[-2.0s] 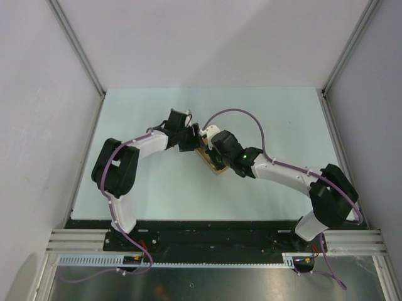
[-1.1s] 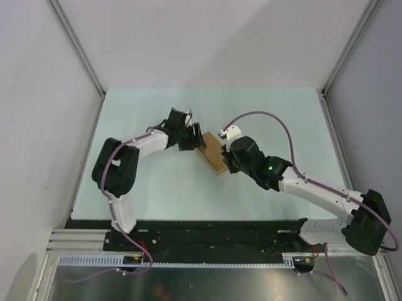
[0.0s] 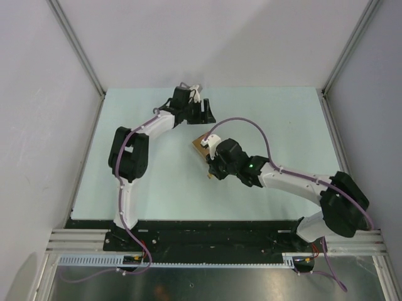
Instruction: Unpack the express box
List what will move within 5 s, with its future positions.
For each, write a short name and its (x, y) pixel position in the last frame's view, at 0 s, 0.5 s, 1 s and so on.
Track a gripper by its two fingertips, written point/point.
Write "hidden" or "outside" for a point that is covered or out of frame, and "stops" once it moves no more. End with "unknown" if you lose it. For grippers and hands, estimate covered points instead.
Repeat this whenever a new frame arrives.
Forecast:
brown cardboard box: (214, 153) (216, 154) (219, 155) (222, 156) (224, 157) (224, 156) (220, 154) (212, 150) stops
yellow utility knife: (214, 171) (224, 163) (234, 154) (242, 148) (249, 146) (252, 147) (253, 148) (250, 148) (231, 153) (211, 160) hidden
robot's left gripper: (204, 122)/(215, 121) (218, 130)/(227, 130) (207, 148)/(216, 148) (208, 164)/(217, 165) (204, 158)/(217, 158) (210, 153)/(217, 152) (211, 151)/(213, 150) (201, 155)/(203, 154) (193, 150)/(196, 149) (196, 110)/(205, 107) (213, 116)/(220, 113)
robot's right gripper: (211, 170)/(212, 169) (219, 165)/(220, 165) (236, 156)/(237, 155) (243, 143)/(244, 143) (250, 141)/(251, 141) (253, 143)/(254, 143) (253, 143)/(254, 143) (252, 143)/(253, 143) (231, 148)/(232, 148) (204, 157)/(205, 157) (201, 160)/(202, 160)

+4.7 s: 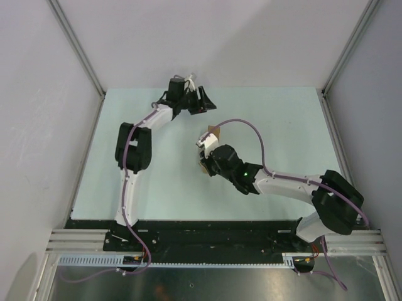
brown cardboard box: (210, 150) (215, 152) (217, 157) (217, 161) (220, 163) (223, 162) (226, 159) stops
yellow utility knife: (206, 164) hidden hidden hidden hidden hidden hidden (245, 159) (253, 157) (262, 149) (261, 148)
robot's left gripper: (207, 110)/(216, 107) (215, 122)/(220, 120) (210, 135)/(214, 133) (204, 145)/(208, 143) (200, 147)/(204, 146) (203, 120)/(208, 119) (218, 135)/(224, 134) (213, 148)/(218, 148) (211, 139)/(218, 139) (229, 138)/(241, 151) (224, 140)/(235, 157)
robot's right gripper: (202, 161)/(203, 160) (204, 160)/(205, 160) (211, 164)/(212, 163) (211, 168)/(212, 167) (217, 175)/(218, 175) (229, 182)/(230, 181) (241, 173)/(242, 173) (244, 160)/(245, 160) (250, 154)/(251, 154) (264, 144)/(265, 144) (262, 144)/(264, 144)

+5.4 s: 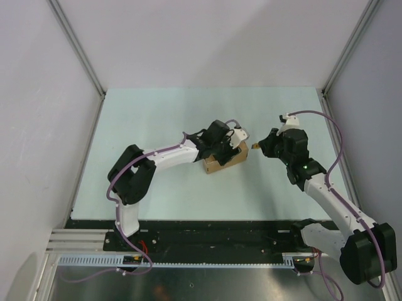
yellow utility knife: (260, 146) (254, 145) (250, 143) (248, 143) (249, 142) (249, 143) (249, 143) (249, 142) (247, 143) stops
robot's left gripper: (224, 149)/(231, 160) (217, 158)/(222, 169) (214, 157)/(219, 169) stops
robot's right gripper: (261, 142)/(262, 142) (255, 140)/(256, 140) (250, 139)/(251, 139) (248, 140)/(249, 140) (250, 139)/(251, 139) (250, 140)/(251, 140) (249, 140)/(250, 140) (249, 139)/(250, 139) (248, 140)/(249, 140) (248, 141)/(249, 140) (247, 143)/(248, 143)

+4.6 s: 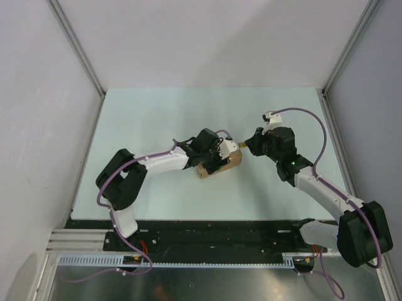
brown cardboard box: (220, 162) (219, 161) (217, 161) (217, 160) (216, 159) (216, 159) (216, 159) (214, 157) (206, 152) stops
yellow utility knife: (247, 144) (247, 146) (248, 149) (249, 159) (249, 168) (247, 167) (245, 165) (240, 150) (225, 137) (217, 135) (215, 145)
robot's left gripper: (214, 157)/(219, 168) (213, 159)/(217, 168) (213, 159)/(217, 167) (213, 159)/(217, 168) (211, 157)/(216, 165) (216, 141)/(225, 154) (205, 126)/(215, 132) (193, 149)/(197, 150) (194, 158)/(198, 159) (193, 157)/(197, 158) (184, 118)/(189, 119)
robot's right gripper: (247, 141)/(248, 141) (247, 144)/(248, 144) (249, 147)/(250, 147) (251, 152)/(252, 151) (252, 166)/(253, 166) (252, 165)/(253, 165) (246, 163)/(247, 163) (241, 148)/(242, 148) (225, 136)/(226, 136) (219, 131)/(220, 131) (219, 132)/(220, 131)

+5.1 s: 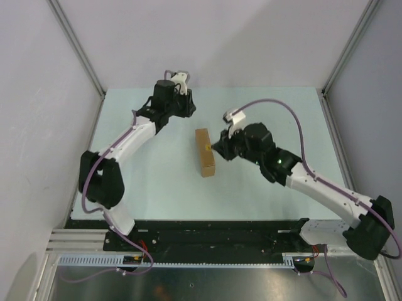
brown cardboard box: (205, 152) (205, 152) (206, 152) (210, 152) (209, 156) (210, 156) (210, 156) (210, 156) (208, 158) (206, 161) (206, 161)
yellow utility knife: (215, 147) hidden hidden hidden (236, 154) (242, 153) (246, 153) (250, 152) (250, 152) (250, 151) (244, 150)
robot's left gripper: (190, 107)/(195, 108) (209, 117)/(214, 119) (216, 124)/(221, 127) (215, 136)/(219, 139) (211, 139)/(215, 142) (198, 101)/(215, 108) (188, 83)/(206, 86) (212, 139)/(224, 154) (211, 146)/(222, 160) (209, 154)/(214, 164) (209, 156)/(212, 166)
robot's right gripper: (214, 145)/(215, 144) (203, 170)/(204, 170) (210, 166)/(211, 165) (225, 161)/(226, 160) (235, 154)/(236, 153) (242, 152)/(243, 152) (248, 151)/(250, 151) (251, 151)/(252, 150) (251, 151)/(252, 150) (250, 148)/(251, 148) (242, 147)/(243, 147)

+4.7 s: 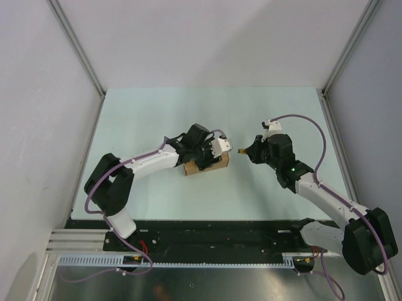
yellow utility knife: (247, 151) (241, 149) (239, 147) (238, 148) (238, 149) (239, 149) (239, 150) stops
robot's right gripper: (247, 150)/(248, 150) (240, 145)/(241, 145) (239, 146)/(240, 146) (239, 146)/(240, 146) (239, 147)/(240, 147) stops

